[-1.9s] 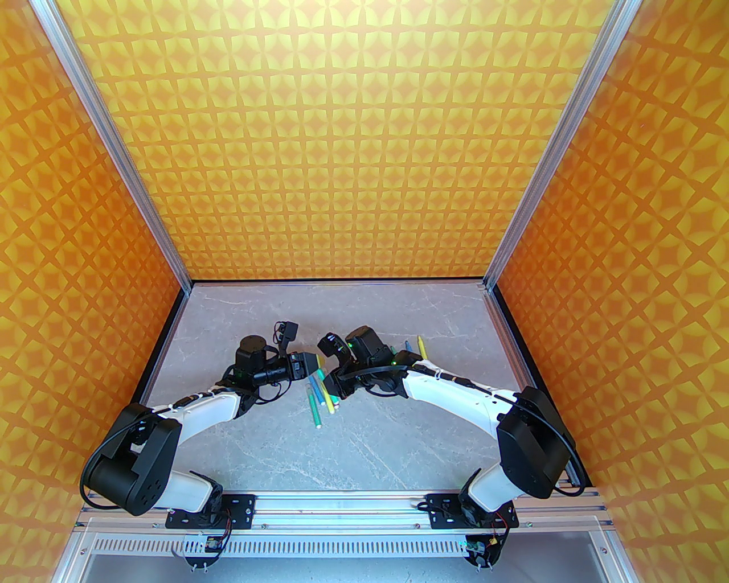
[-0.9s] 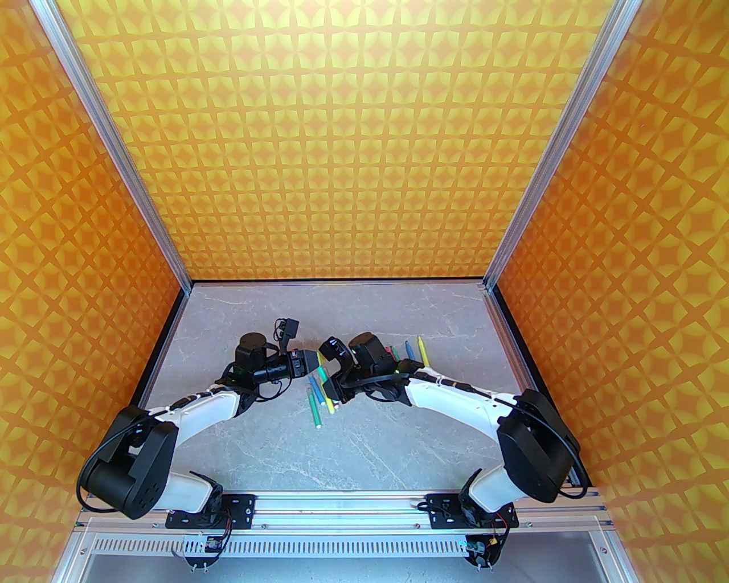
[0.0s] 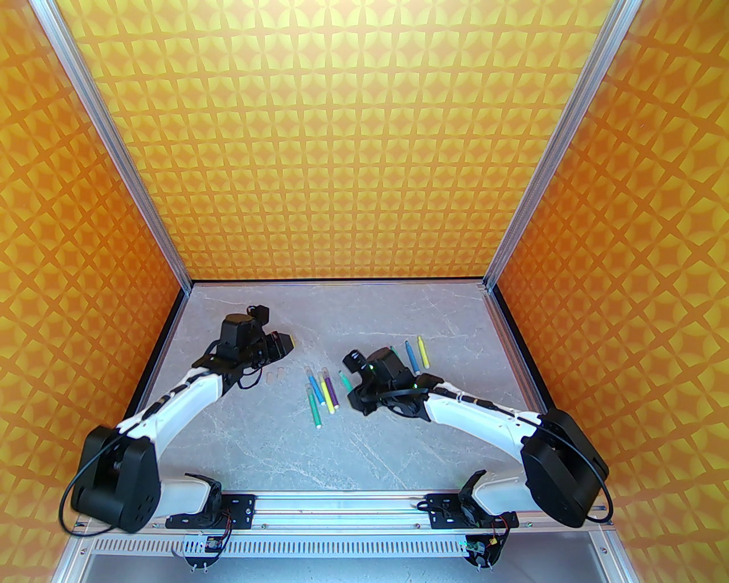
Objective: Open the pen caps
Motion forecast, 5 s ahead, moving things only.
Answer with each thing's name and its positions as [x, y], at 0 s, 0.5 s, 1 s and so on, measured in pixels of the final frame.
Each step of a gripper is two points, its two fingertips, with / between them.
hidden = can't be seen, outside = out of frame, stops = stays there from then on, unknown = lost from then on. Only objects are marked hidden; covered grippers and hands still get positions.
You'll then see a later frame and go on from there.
green pen: [351, 389] [360, 382] [370, 375] [379, 368] stops
clear pen cap: [292, 343] hidden hidden hidden hidden [285, 375] [285, 375] [285, 375] [285, 375] [285, 375] hidden
left gripper: [293, 340]/[290, 345] [292, 351]/[289, 355] [290, 361]/[287, 364] [289, 371]/[286, 373] [292, 366]/[284, 375] [292, 359]/[286, 369] [290, 359]/[287, 369] [284, 360]/[281, 372] [280, 362]/[278, 374] [278, 363]/[276, 374] [285, 363]/[282, 375]
right gripper: [351, 397]/[357, 395] [359, 390]/[366, 388] [368, 382]/[375, 380] [376, 375]/[384, 372] [371, 375]/[385, 372] [360, 376]/[372, 372] [334, 389]/[345, 384] [330, 393]/[340, 388] [331, 391]/[338, 387] [332, 387]/[338, 383] [336, 383]/[341, 380]

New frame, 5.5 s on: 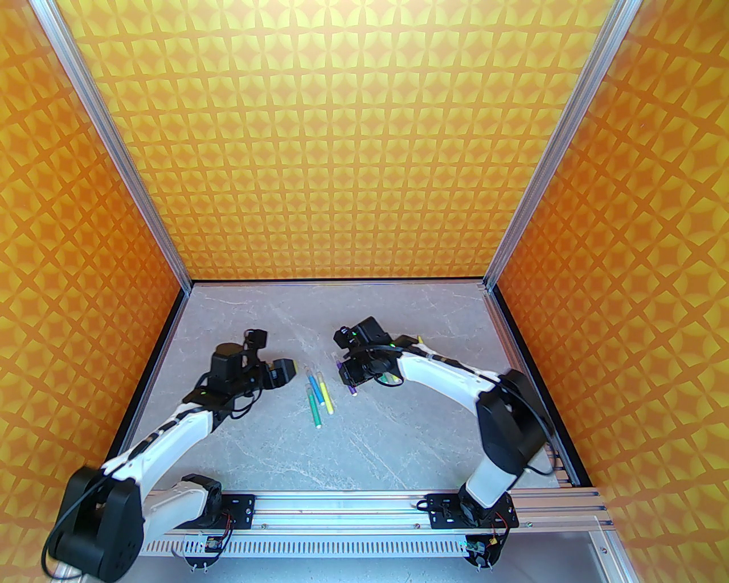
purple pen: [346, 377] [336, 380] [329, 381] [326, 381] [326, 380] [327, 379] hidden hidden hidden hidden [368, 372]
clear pen cap: [336, 359] [326, 362] [320, 364] [318, 364] [318, 362] [319, 360] hidden hidden hidden hidden hidden
left gripper: [297, 366]/[294, 377] [313, 362]/[309, 373] [322, 359]/[318, 370] [322, 357]/[318, 367] [322, 356]/[318, 364] [319, 356]/[317, 362] [307, 362]/[305, 367] [295, 367]/[293, 372] [286, 372]/[284, 377] [287, 377]/[284, 380] [288, 378]/[282, 384]
right gripper: [343, 377]/[349, 375] [334, 380]/[339, 377] [328, 381]/[333, 378] [325, 381]/[330, 378] [325, 383]/[330, 380] [327, 384]/[333, 382] [339, 384]/[344, 382] [351, 385]/[356, 382] [361, 384]/[366, 382] [364, 382]/[370, 380] [364, 381]/[374, 377]

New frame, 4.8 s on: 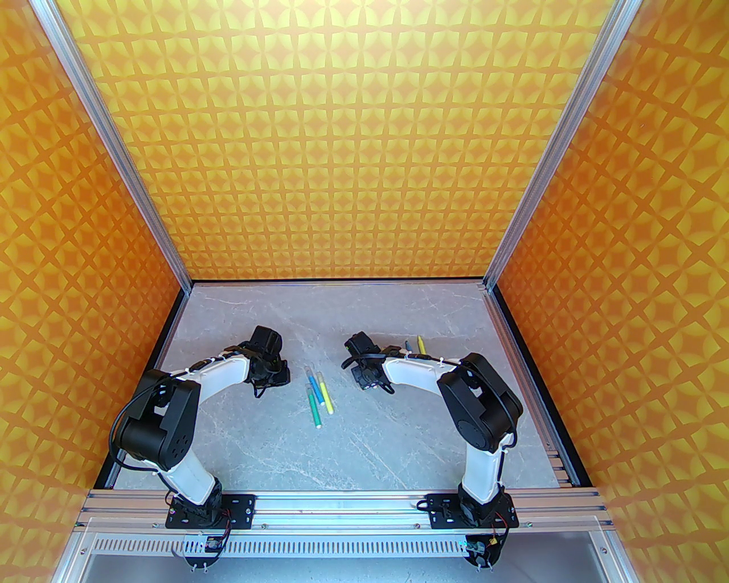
left gripper: [287, 379]/[284, 383] [290, 375]/[281, 385] [291, 369]/[284, 379] [293, 362]/[287, 373] [289, 364]/[284, 375] [285, 366]/[281, 376] [284, 366]/[280, 377] [284, 368]/[281, 379] [292, 367]/[289, 378] [305, 364]/[301, 375] [316, 361]/[311, 372]
right gripper: [366, 380]/[372, 378] [360, 382]/[373, 377] [349, 383]/[362, 379] [339, 385]/[351, 381] [333, 390]/[344, 386] [326, 395]/[338, 391] [328, 397]/[336, 393] [330, 396]/[336, 392] [328, 394]/[334, 391] stops

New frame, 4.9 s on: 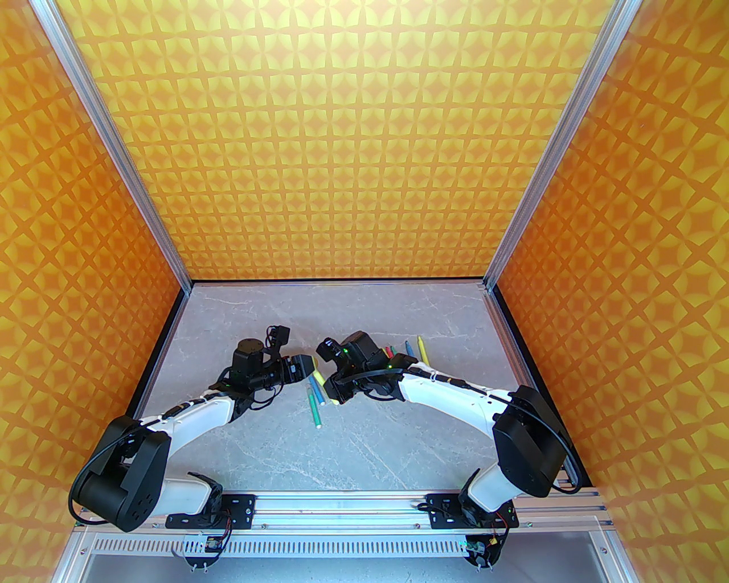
yellow pen: [326, 386] [325, 386] [324, 385] [324, 384] [330, 389] [340, 396] [351, 383] [353, 377] stops
clear pen cap: [312, 368] [313, 367] [314, 366] [314, 365] [309, 357] [299, 344] hidden hidden hidden hidden hidden
left gripper: [316, 361]/[311, 372] [317, 360]/[313, 370] [318, 359]/[314, 367] [318, 359]/[315, 366] [312, 352]/[309, 358] [301, 340]/[299, 346] [288, 366]/[286, 370] [276, 385]/[273, 389] [267, 394]/[263, 398] [270, 391]/[261, 399] [271, 386]/[263, 395]
right gripper: [326, 391]/[330, 387] [324, 391]/[329, 388] [323, 391]/[328, 388] [323, 389]/[329, 386] [329, 393]/[335, 391] [339, 401]/[344, 398] [349, 389]/[355, 387] [352, 383]/[358, 381] [353, 382]/[361, 379] [350, 383]/[362, 379] [339, 384]/[350, 379]

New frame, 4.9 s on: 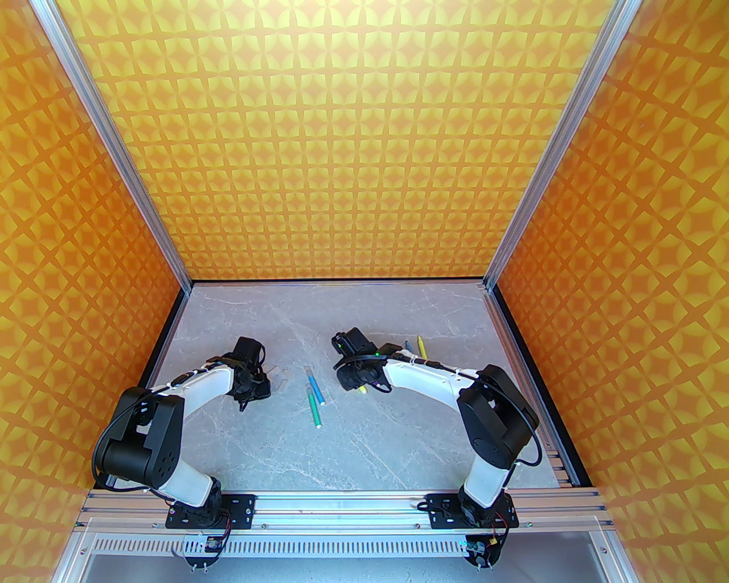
blue pen: [317, 388] [317, 388] [317, 388] [317, 388] [320, 387] [322, 385] [330, 379] [328, 377] [321, 378] stops
clear pen cap: [309, 372] [309, 372] [309, 372] [309, 372] hidden hidden [320, 360] [315, 359] [308, 359] stops
left gripper: [271, 388]/[262, 397] [272, 377]/[267, 387] [277, 372]/[272, 384] [276, 372]/[272, 384] [275, 372]/[272, 383] [275, 371]/[271, 383] [280, 368]/[277, 379] [292, 363]/[288, 373] [305, 357]/[302, 369] [310, 354]/[307, 365] [310, 353]/[308, 360]
right gripper: [343, 383]/[354, 378] [321, 388]/[333, 384] [313, 393]/[325, 388] [312, 392]/[323, 387] [316, 390]/[325, 386] [320, 388]/[326, 385] [328, 383]/[334, 380] [327, 381]/[332, 378] [320, 380]/[325, 377] stops

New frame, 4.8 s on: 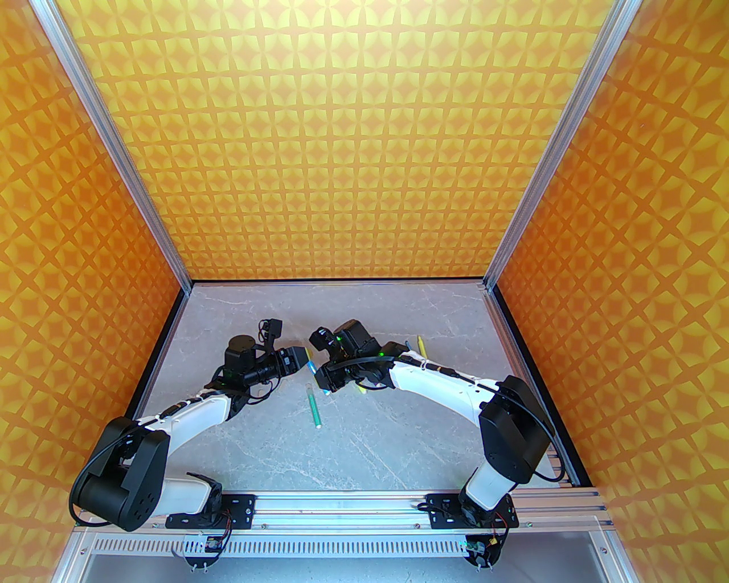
blue pen: [318, 377] [318, 376] [319, 375] [323, 377] [327, 379] [336, 388] [346, 399] [347, 393] [347, 387] stops
clear pen cap: [308, 359] [309, 356] [309, 355] [311, 357] [314, 358] [306, 350] [296, 338] hidden hidden hidden hidden
left gripper: [310, 353]/[308, 362] [311, 352]/[309, 358] [311, 351]/[309, 356] [314, 352]/[311, 358] [316, 354]/[314, 360] [309, 346]/[306, 351] [298, 335]/[296, 340] [291, 345]/[288, 350] [284, 355]/[281, 359] [282, 360]/[278, 363] [285, 359]/[276, 367]
right gripper: [317, 379]/[322, 377] [317, 379]/[322, 377] [317, 380]/[322, 377] [322, 382]/[328, 379] [327, 384]/[333, 381] [338, 395]/[343, 391] [350, 407]/[354, 402] [349, 401]/[354, 396] [349, 395]/[354, 391] stops

